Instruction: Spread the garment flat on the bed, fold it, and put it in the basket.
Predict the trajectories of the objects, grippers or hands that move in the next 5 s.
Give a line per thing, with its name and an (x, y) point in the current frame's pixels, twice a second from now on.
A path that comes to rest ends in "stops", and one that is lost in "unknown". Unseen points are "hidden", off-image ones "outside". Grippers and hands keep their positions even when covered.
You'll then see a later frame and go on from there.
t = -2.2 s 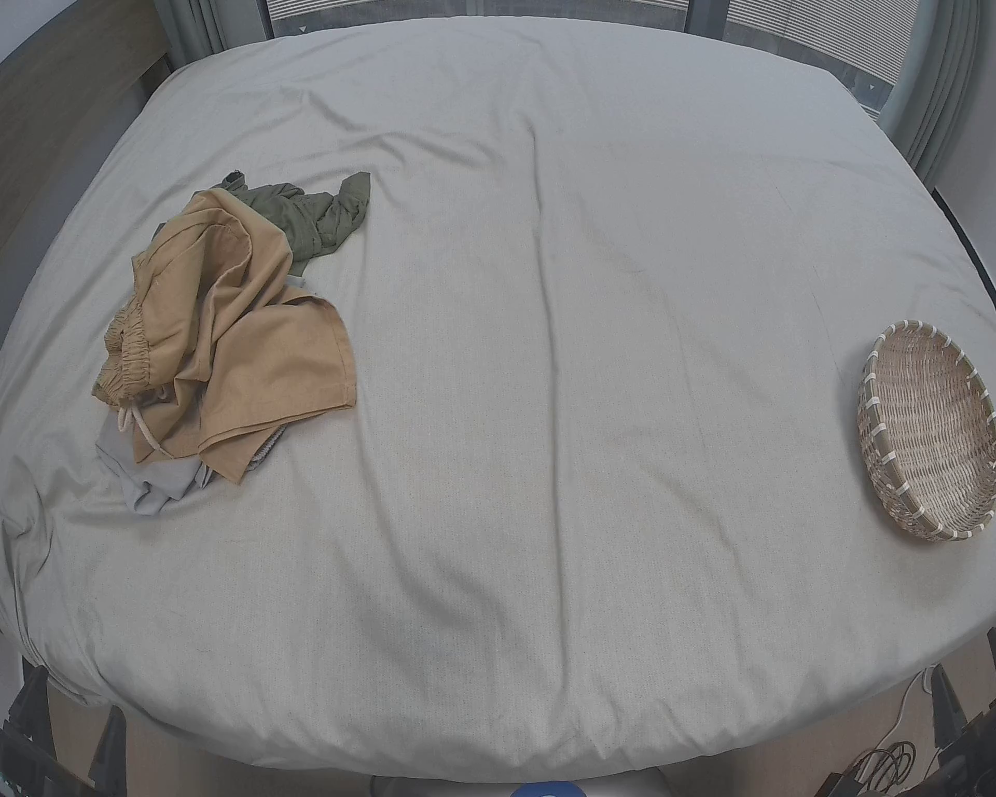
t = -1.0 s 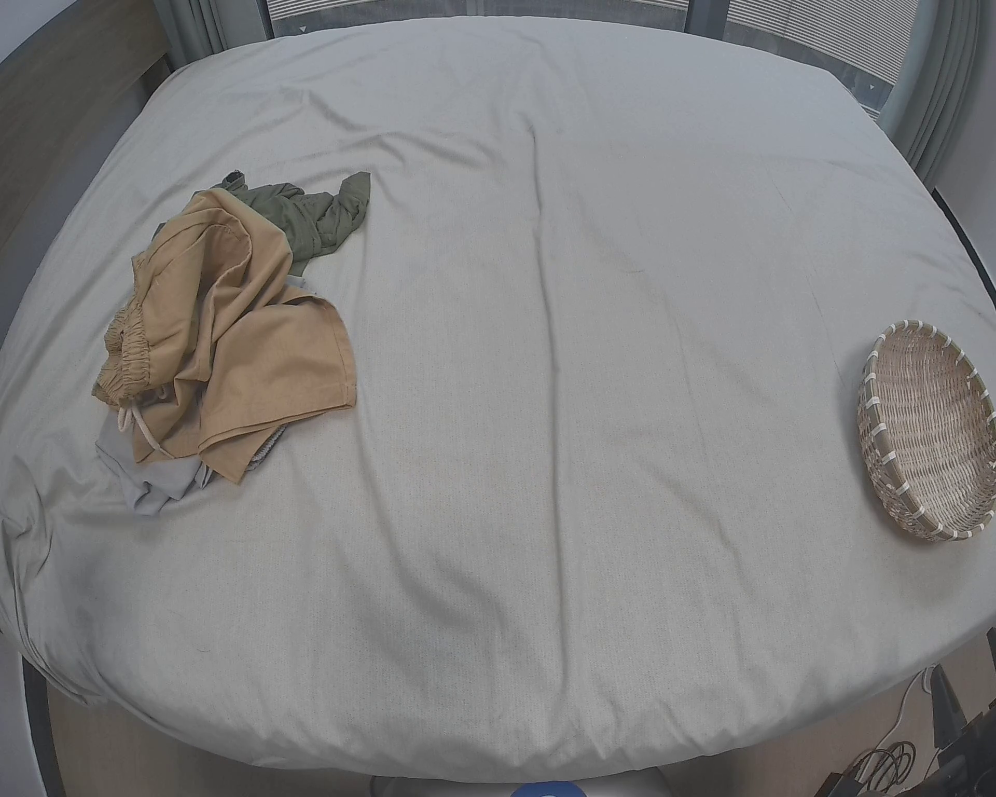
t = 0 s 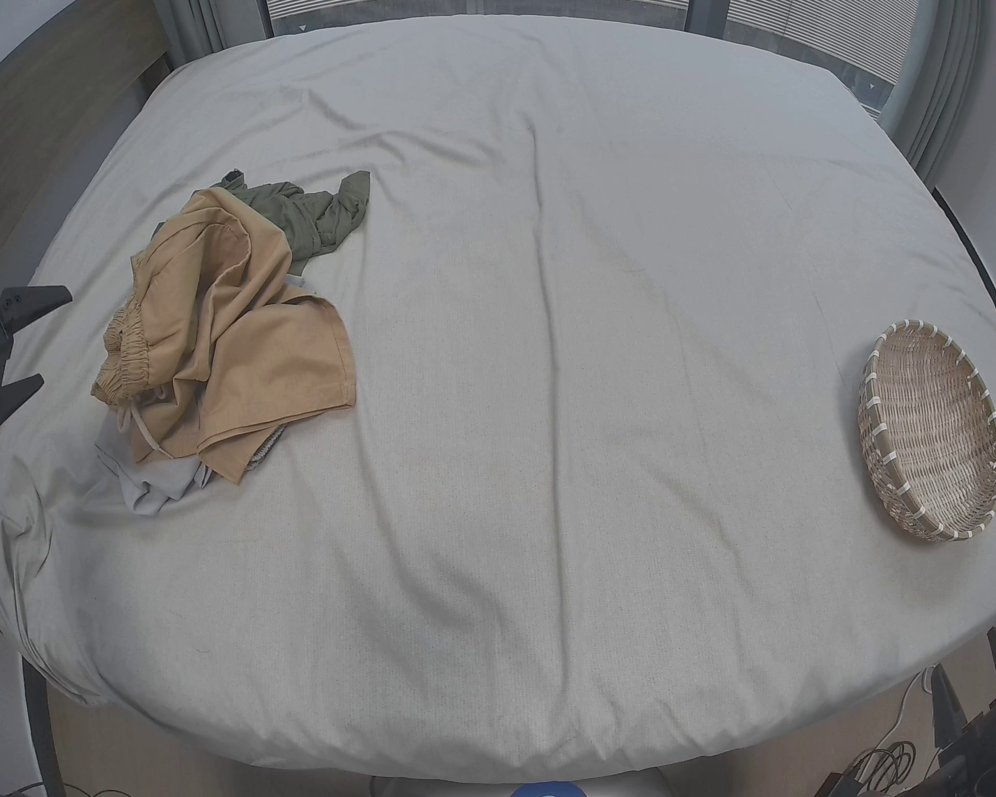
tan drawstring shorts: (227, 339) (228, 339) (228, 338) (229, 338) (227, 336) (228, 336) (229, 336) (227, 331) (218, 306) (227, 261) (310, 260)
robot's left gripper: (31, 342) (74, 356) (105, 326) (129, 283) (119, 248) (139, 242) (154, 242) (154, 238) (133, 153) (119, 16) outside

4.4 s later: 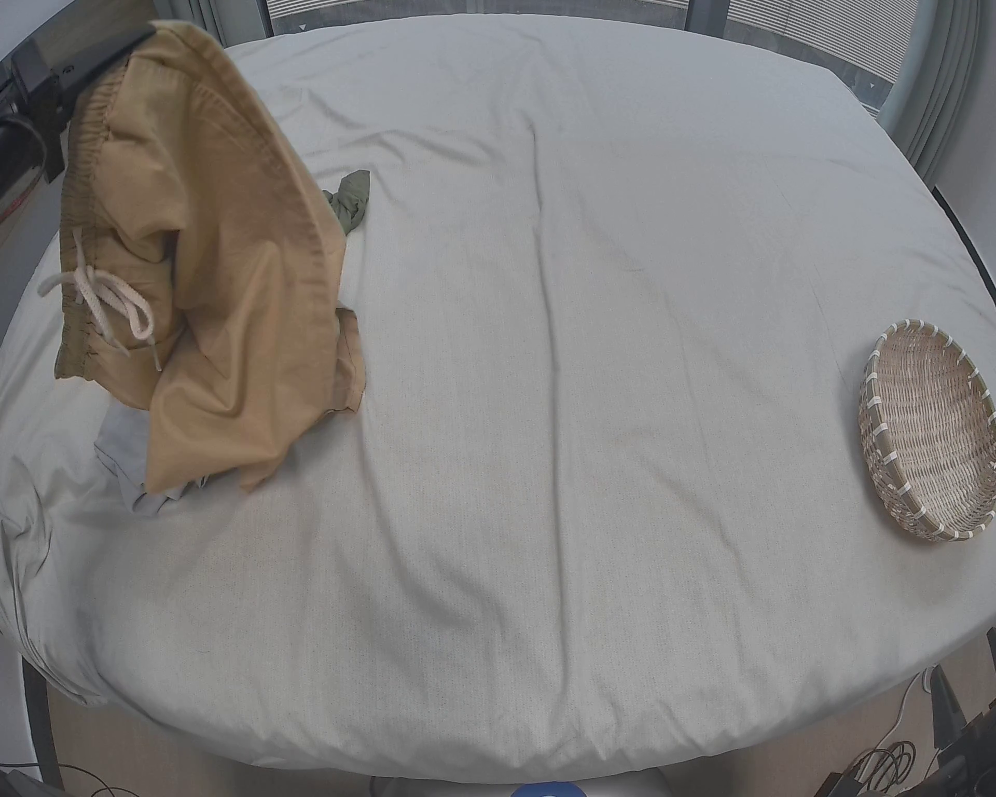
tan drawstring shorts: (210, 261) (293, 260) (376, 258) (459, 257) (459, 257) (456, 260) (458, 263) (455, 262) (457, 263) (466, 271) (497, 311)
robot's left gripper: (118, 44) outside outside outside outside outside outside outside outside outside outside
robot's right gripper: (975, 662) (975, 662) (975, 662) (977, 660) outside (898, 564) (703, 641) (616, 599) (603, 555) (658, 537) (760, 485)

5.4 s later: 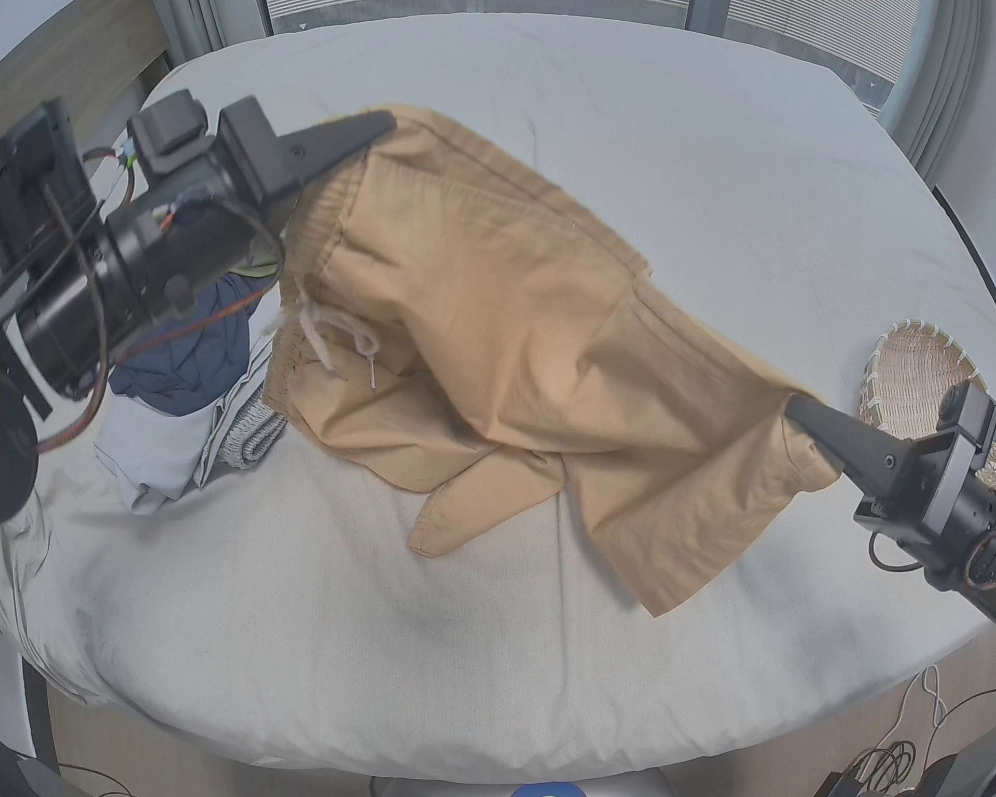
tan drawstring shorts: (518, 361) (515, 392) (512, 423) (510, 405) (506, 389) (506, 387) (506, 386) (510, 372) (534, 313) (553, 259) (556, 230)
robot's left gripper: (351, 127) (292, 283) (292, 312) (291, 262) (297, 229) (309, 235) (304, 236) (290, 235) (281, 192) outside outside
robot's right gripper: (829, 422) (799, 395) (753, 442) (802, 443) (810, 441) (770, 425) (759, 416) (776, 399) (870, 326) (981, 108) outside

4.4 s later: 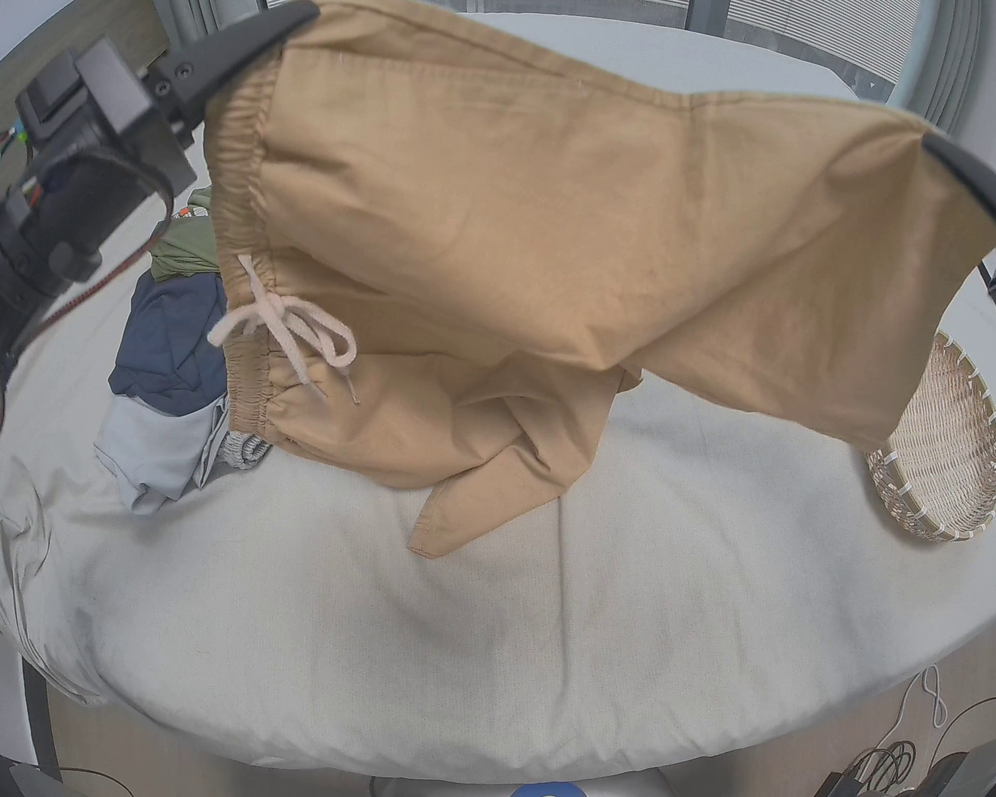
tan drawstring shorts: (552, 265) (556, 235) (559, 206) (533, 245) (508, 302) (517, 311) (524, 317) (517, 330) (511, 344) (507, 352) (507, 352)
robot's left gripper: (261, 22) outside outside (146, 11) (103, 192) (220, 145) (308, 108) (360, 120) (356, 154) (316, 162) (293, 256)
robot's right gripper: (957, 156) outside outside outside (933, 236) (850, 203) (791, 159) (749, 157) (752, 181) (754, 237) (721, 333)

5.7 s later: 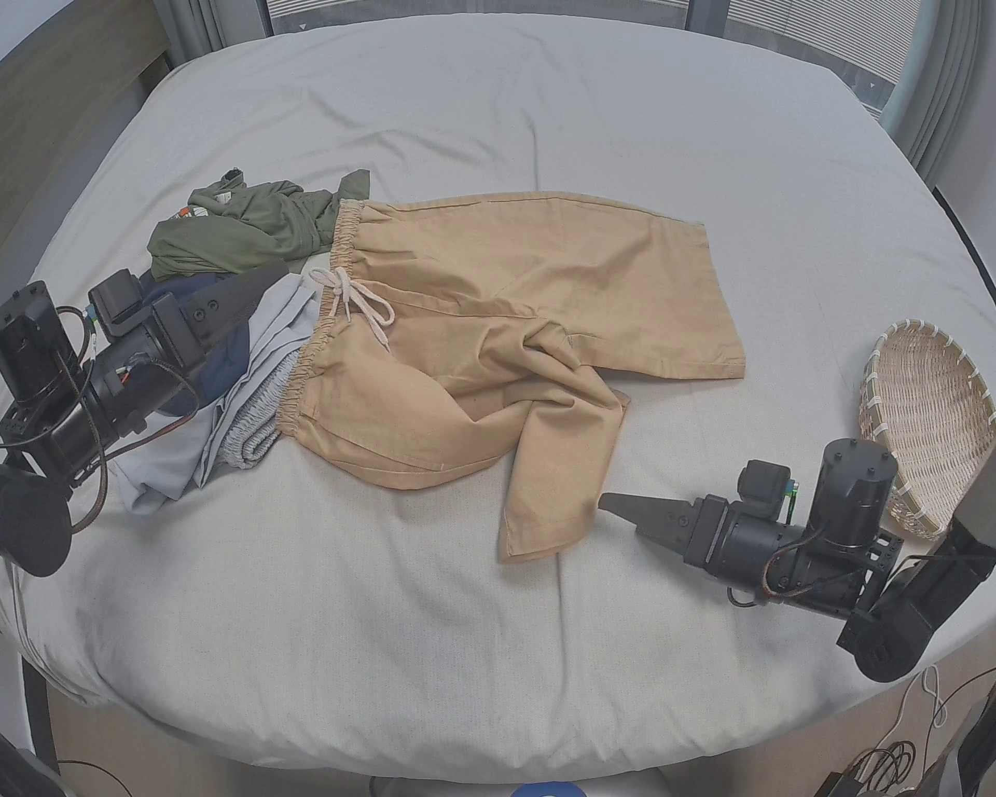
robot's left gripper: (239, 298) (234, 295) (234, 304) (234, 309) (235, 317) (237, 323) (242, 324) (234, 318) (237, 321) (235, 309) (229, 308)
robot's right gripper: (647, 518) (633, 511) (636, 505) (645, 486) (638, 485) (651, 494) (665, 461) (637, 458) (646, 466) (646, 469) (624, 466)

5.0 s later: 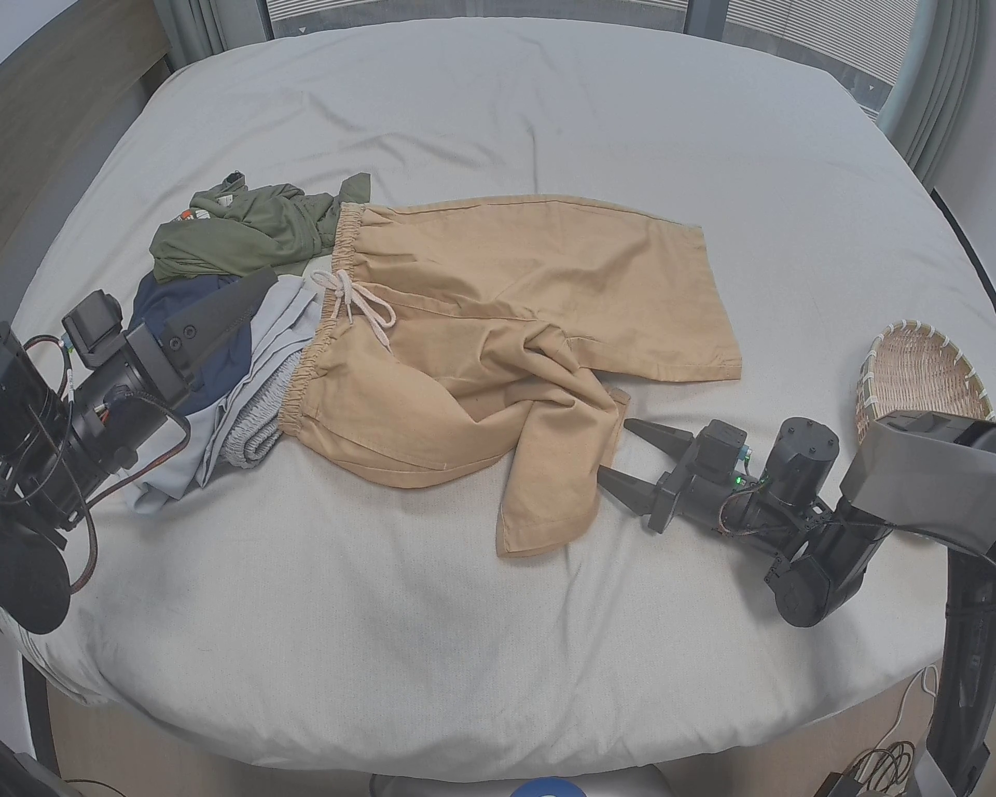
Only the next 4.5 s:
tan drawstring shorts: (507, 352) (507, 352) (510, 354) (516, 357) (521, 360) stops
robot's left gripper: (229, 308) (228, 314) (222, 315) (223, 320) (216, 312) (213, 311) (211, 312) (210, 313) (206, 312) (202, 310)
robot's right gripper: (624, 466) (617, 466) (621, 446) (638, 458) (740, 464) (766, 455) (737, 526) (671, 580) (638, 557) (629, 571)

